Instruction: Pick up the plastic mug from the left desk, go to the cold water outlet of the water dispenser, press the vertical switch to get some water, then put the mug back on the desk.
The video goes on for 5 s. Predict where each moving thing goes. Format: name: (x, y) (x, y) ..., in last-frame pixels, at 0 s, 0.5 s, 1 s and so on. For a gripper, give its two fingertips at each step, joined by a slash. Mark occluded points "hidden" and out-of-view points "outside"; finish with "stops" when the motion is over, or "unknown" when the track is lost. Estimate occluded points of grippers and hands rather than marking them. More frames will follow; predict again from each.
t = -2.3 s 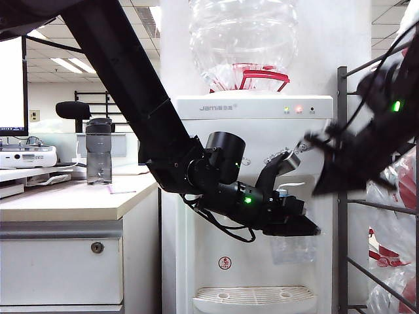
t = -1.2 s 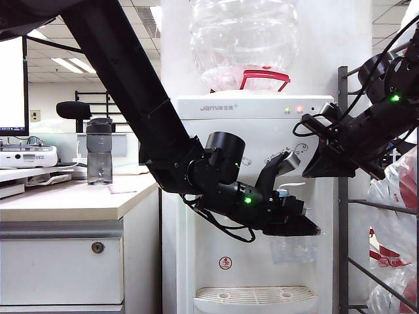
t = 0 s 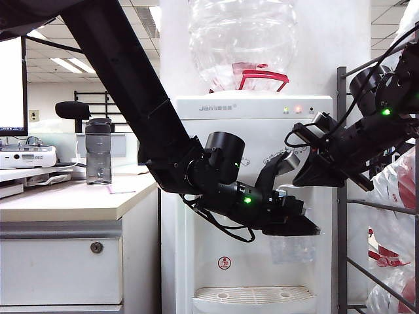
robot's right gripper: (294, 186)/(295, 186) (295, 187)/(296, 188) (296, 188)/(296, 189) (297, 189)/(298, 190) (297, 190)/(298, 190) (299, 193)/(300, 193) (306, 209)/(307, 210) (309, 210)/(310, 210) (309, 191)/(325, 208) (303, 183)/(314, 198) (304, 168)/(314, 182)

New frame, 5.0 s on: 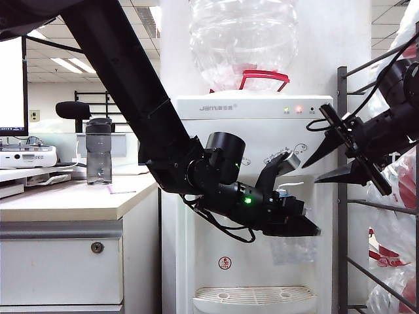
robot's right gripper: (304, 169)/(314, 183) (298, 174)/(306, 183) (298, 178)/(305, 186) (296, 178)/(304, 188) (302, 182)/(303, 184) (298, 178)/(304, 186) (301, 182)/(302, 183) (298, 181)/(301, 185) (292, 184)/(293, 185) (293, 186)/(294, 187) (294, 187)/(295, 189)

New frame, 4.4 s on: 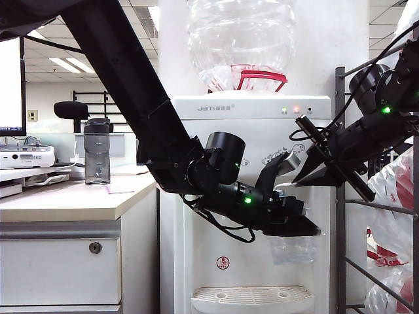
robot's right gripper: (293, 185)/(294, 186) (294, 187)/(295, 188) (294, 188)/(296, 189) (292, 191)/(294, 192) (291, 189)/(292, 191) (284, 196)/(298, 212) (307, 178)/(321, 193) (311, 153)/(311, 153) (303, 154)/(304, 154) (296, 177)/(297, 178) (291, 182)/(291, 183)

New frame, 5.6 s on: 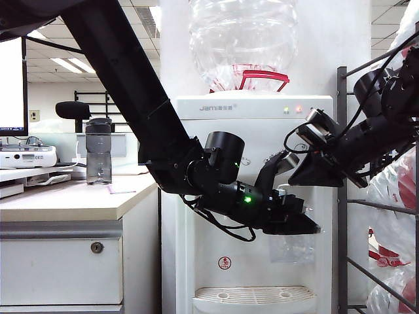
robot's right gripper: (291, 182)/(292, 183) (291, 158)/(292, 159) (295, 175)/(295, 175) (294, 183)/(295, 183) (293, 184)/(294, 185) (293, 187)/(294, 187) (294, 187)/(294, 188) stops

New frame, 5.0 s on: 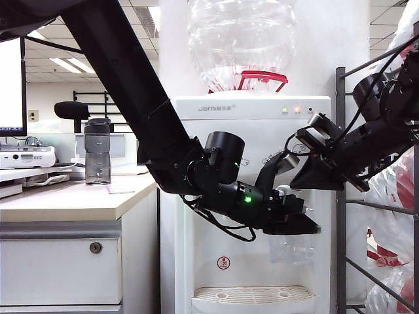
robot's right gripper: (295, 190)/(296, 191) (296, 192)/(296, 192) (297, 194)/(297, 194) (302, 203)/(303, 203) stops

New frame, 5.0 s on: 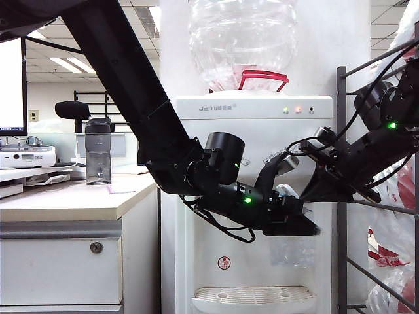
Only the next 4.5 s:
clear plastic mug: (291, 239) (291, 239) (291, 239) (291, 239) (291, 239) (291, 240) (291, 241) (291, 244) (293, 247) (295, 249)
robot's left gripper: (319, 229)/(321, 229) (319, 229)/(321, 229) (319, 229)/(321, 229) (319, 229)/(321, 229) (319, 229)/(321, 229) (319, 230)/(321, 230) (318, 231)/(321, 231) (319, 231)/(322, 231) (320, 234)/(322, 234) (321, 238)/(323, 238)
robot's right gripper: (301, 201)/(302, 202) (301, 201)/(302, 202) (301, 201)/(302, 202) (301, 201)/(302, 202) (301, 201)/(302, 202) (300, 188)/(301, 189) (301, 163)/(302, 163) (317, 143)/(318, 144) (329, 134)/(329, 134) (333, 133)/(334, 134)

